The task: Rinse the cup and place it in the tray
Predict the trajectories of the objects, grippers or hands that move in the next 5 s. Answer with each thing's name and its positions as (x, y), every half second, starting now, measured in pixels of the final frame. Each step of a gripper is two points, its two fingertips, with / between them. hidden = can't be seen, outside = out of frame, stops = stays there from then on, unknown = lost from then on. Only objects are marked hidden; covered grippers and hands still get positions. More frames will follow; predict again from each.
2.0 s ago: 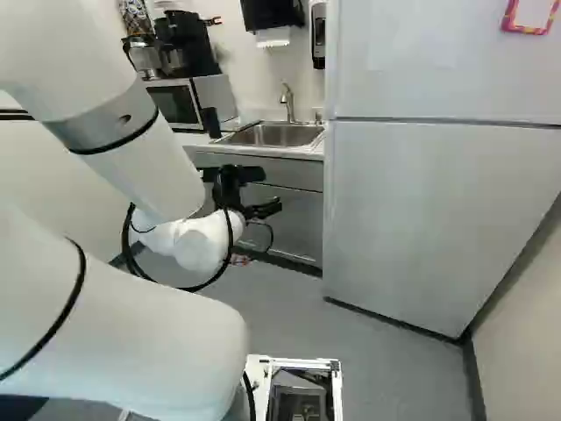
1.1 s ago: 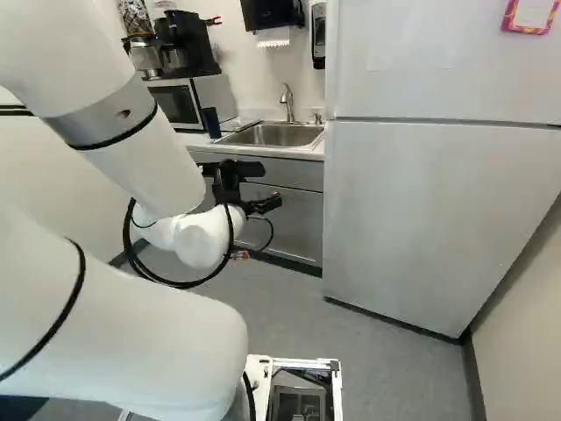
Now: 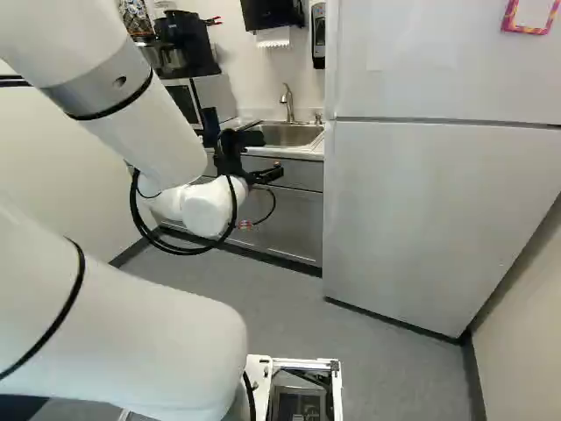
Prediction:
black robot gripper: (238, 161)/(279, 165) (238, 148)/(280, 152) (238, 137)/(279, 139) (237, 127)/(279, 130) (237, 118)/(279, 119) (236, 109)/(279, 111) (236, 100)/(279, 103) (235, 92)/(279, 94) (234, 85)/(278, 87) (233, 78)/(278, 80) (231, 69)/(277, 71)

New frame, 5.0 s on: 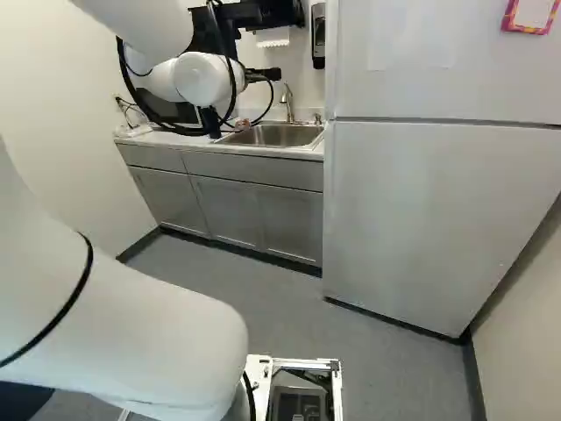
metal faucet handle: (288, 89) (288, 89) (288, 89) (288, 89) (288, 89) (287, 89) (286, 89) (284, 91) (291, 92) (301, 93) (303, 95)
black robot gripper: (231, 69)/(277, 71) (231, 61)/(276, 63) (230, 58)/(276, 60) (229, 55)/(275, 57) stops

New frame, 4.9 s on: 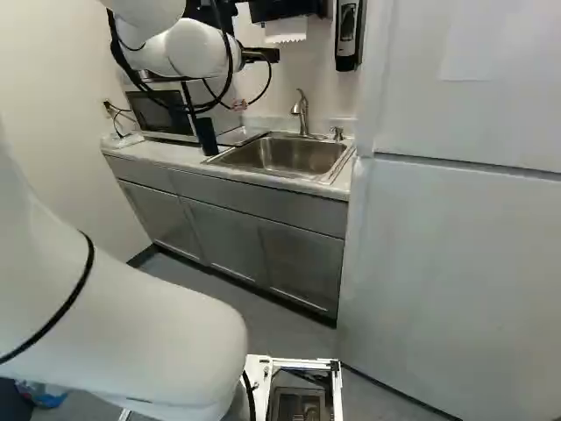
black robot gripper: (229, 53)/(275, 54) (229, 53)/(275, 54) (229, 53)/(275, 54) (229, 53)/(275, 54) (229, 53)/(275, 54) (230, 54)/(276, 55) (235, 58)/(281, 61) (242, 66)/(287, 69) (250, 79)/(294, 82) (256, 89)/(298, 90) (259, 94)/(301, 93)

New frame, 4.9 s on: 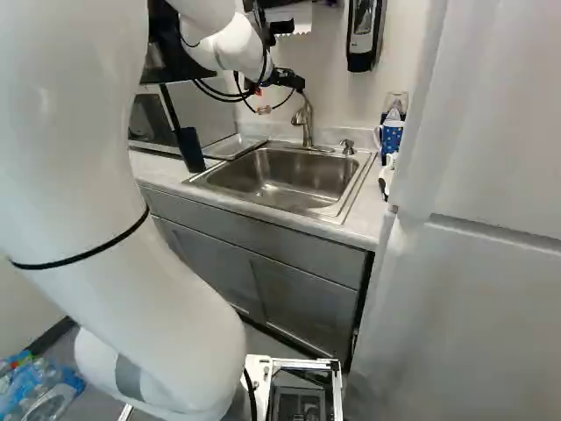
black robot gripper: (259, 93)/(301, 92) (260, 96)/(301, 95) (263, 99)/(302, 98) (265, 100)/(303, 99) (266, 99)/(304, 98) (267, 95)/(304, 93) (267, 93)/(305, 91) (267, 93)/(306, 92) (266, 93)/(306, 93) (267, 99)/(309, 99) (269, 107)/(312, 108)

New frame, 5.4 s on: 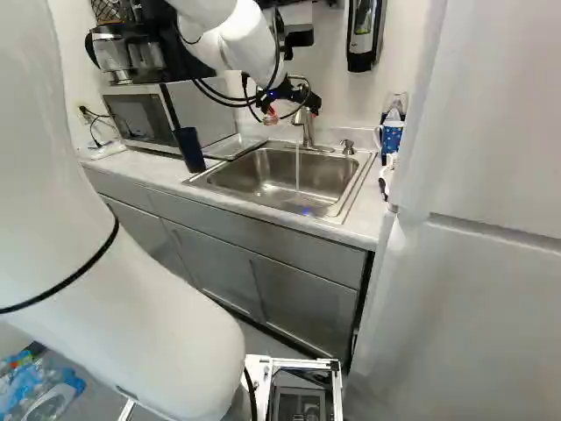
black robot gripper: (271, 114)/(316, 115) (269, 123)/(314, 125) (266, 131)/(310, 133) (254, 131)/(298, 133) (241, 133)/(283, 133) (226, 134)/(269, 134) (211, 135)/(254, 134) (195, 137)/(239, 135) (184, 137)/(227, 134) (175, 137)/(218, 133) (173, 138)/(216, 134)

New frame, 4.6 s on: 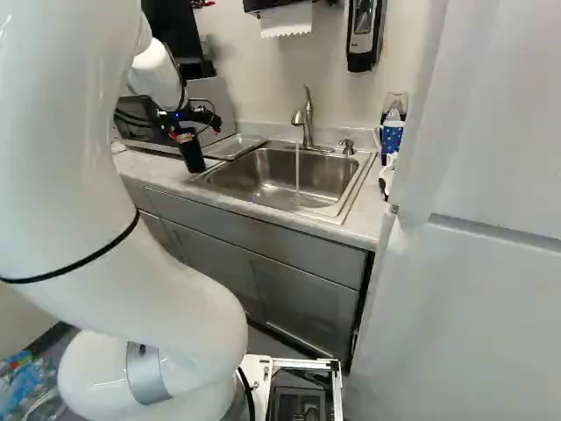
black robot gripper: (174, 137)/(217, 133) (173, 139)/(216, 134) (171, 140)/(213, 136) (169, 140)/(210, 137) (169, 140)/(210, 136) (169, 140)/(209, 136) (169, 140)/(209, 137) (169, 141)/(209, 138) (170, 142)/(210, 139) (172, 145)/(211, 142) (176, 146)/(205, 143)

